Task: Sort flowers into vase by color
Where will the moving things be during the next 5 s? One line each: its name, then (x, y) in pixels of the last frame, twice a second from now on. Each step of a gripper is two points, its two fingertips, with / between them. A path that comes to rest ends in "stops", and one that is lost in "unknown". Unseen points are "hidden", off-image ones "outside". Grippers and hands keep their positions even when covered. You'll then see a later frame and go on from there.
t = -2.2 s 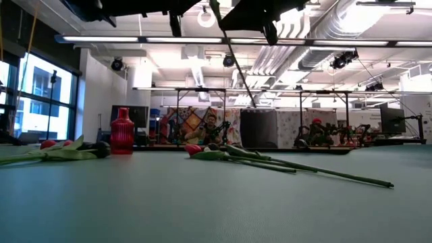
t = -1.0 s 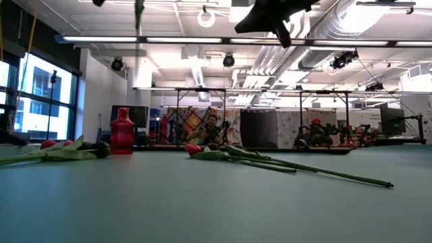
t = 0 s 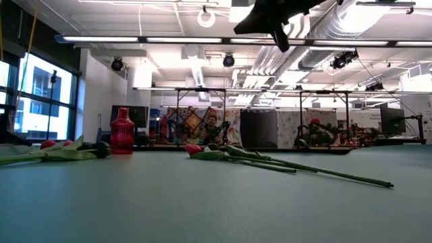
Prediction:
robot's right gripper: (235, 32)/(235, 32) (234, 33)/(234, 33) (235, 39)/(235, 39) (233, 44)/(233, 44) (233, 45)/(233, 45) (233, 45)/(234, 46) (233, 45)/(234, 46) (233, 45)/(233, 45) stops

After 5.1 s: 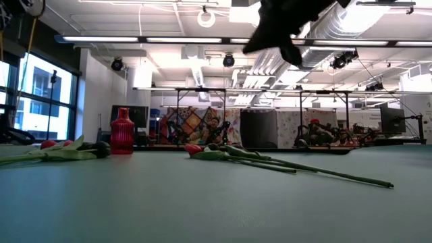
red tulip: (224, 157) (224, 157) (224, 157) (224, 157) (225, 157) (228, 158) (232, 158) (217, 137) (186, 69) (156, 25) (127, 12)
dark purple tulip: (278, 161) (278, 161) (278, 161) (278, 161) (278, 161) (281, 162) (287, 163) (278, 156) (269, 155) stops
robot's right gripper: (243, 54)/(243, 54) (225, 107)/(225, 107) (212, 114)/(212, 114) (199, 132)/(207, 137) (200, 144)/(207, 147) (201, 157)/(208, 157) (209, 154)/(215, 155) (197, 145)/(198, 145) (146, 28)/(146, 28) outside outside

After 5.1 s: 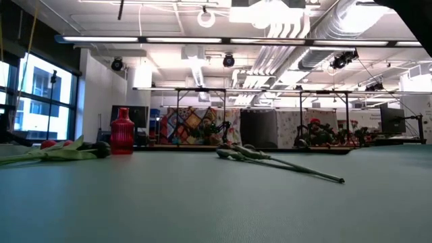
red tulip: (121, 9) (115, 6) (109, 3) (105, 1) hidden hidden hidden hidden hidden hidden hidden

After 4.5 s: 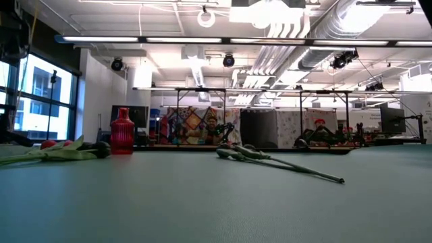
robot's right gripper: outside outside outside outside outside outside outside outside outside (228, 24)/(239, 32) (195, 27)/(205, 36)

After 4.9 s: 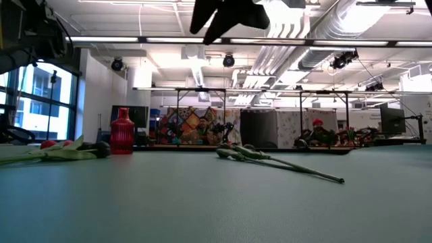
red tulip: (45, 151) (45, 151) (45, 151) (45, 151) (45, 151) (45, 151) (45, 151) (45, 151) (45, 151) (47, 151) (54, 148)
dark purple tulip: (63, 154) (63, 154) (63, 154) (63, 154) (63, 154) (63, 154) (63, 154) (63, 154) (65, 154) (67, 154) (72, 154)
robot's left gripper: outside outside outside (119, 4)/outside outside (155, 16)/(157, 8) (125, 71)/(129, 66) (87, 108)/(95, 108) (59, 135)/(68, 136) (69, 144)/(79, 144) (65, 153)/(75, 154)
robot's right gripper: (200, 33)/(210, 43) outside (185, 1)/(194, 13) (217, 8)/(225, 19) outside outside outside (270, 1)/(274, 12) (271, 13)/(274, 24) (281, 14)/(284, 25) (281, 13)/(284, 24)

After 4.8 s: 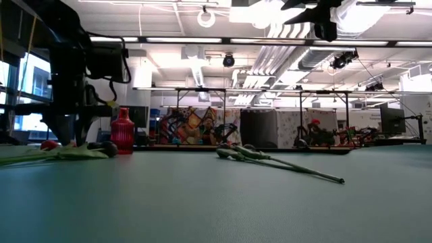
red tulip: (49, 151) (63, 145) (82, 117) (92, 59) (55, 19) hidden hidden hidden hidden hidden hidden
dark purple tulip: (70, 154) (77, 154) stops
robot's left gripper: (67, 148)/(78, 149) (75, 153)/(79, 153) (116, 116)/(116, 116) (146, 26)/(146, 26) outside outside outside outside outside outside outside
robot's right gripper: (281, 13)/(284, 24) (281, 13)/(284, 24) (282, 12)/(285, 24) (286, 13)/(288, 24) (297, 5)/(298, 17) (283, 12)/(289, 24) (254, 10)/(261, 24) (251, 9)/(258, 22) stops

